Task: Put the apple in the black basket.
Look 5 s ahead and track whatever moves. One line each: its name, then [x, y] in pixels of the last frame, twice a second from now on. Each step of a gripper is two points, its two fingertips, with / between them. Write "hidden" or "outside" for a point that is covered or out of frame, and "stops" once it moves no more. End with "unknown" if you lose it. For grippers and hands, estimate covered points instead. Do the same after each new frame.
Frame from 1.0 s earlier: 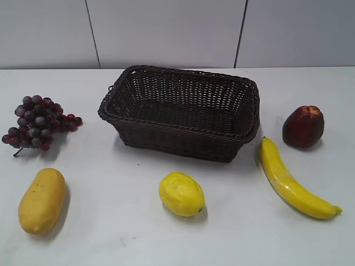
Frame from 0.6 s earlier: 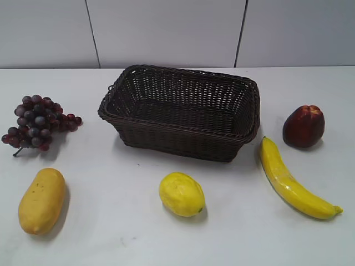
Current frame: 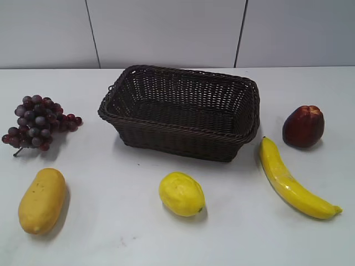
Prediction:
dark red apple: [303, 126] [303, 126] [303, 126] [304, 126] [300, 111] [284, 48] [228, 38] [204, 92] [194, 111] stops
robot's right gripper: outside outside [352, 76]/outside [297, 103]/[330, 101] [290, 124]/[319, 123] [284, 61]/[313, 60] [191, 36]/[219, 29] [178, 113]/[201, 101] [175, 106]/[201, 93] [252, 8]/outside outside

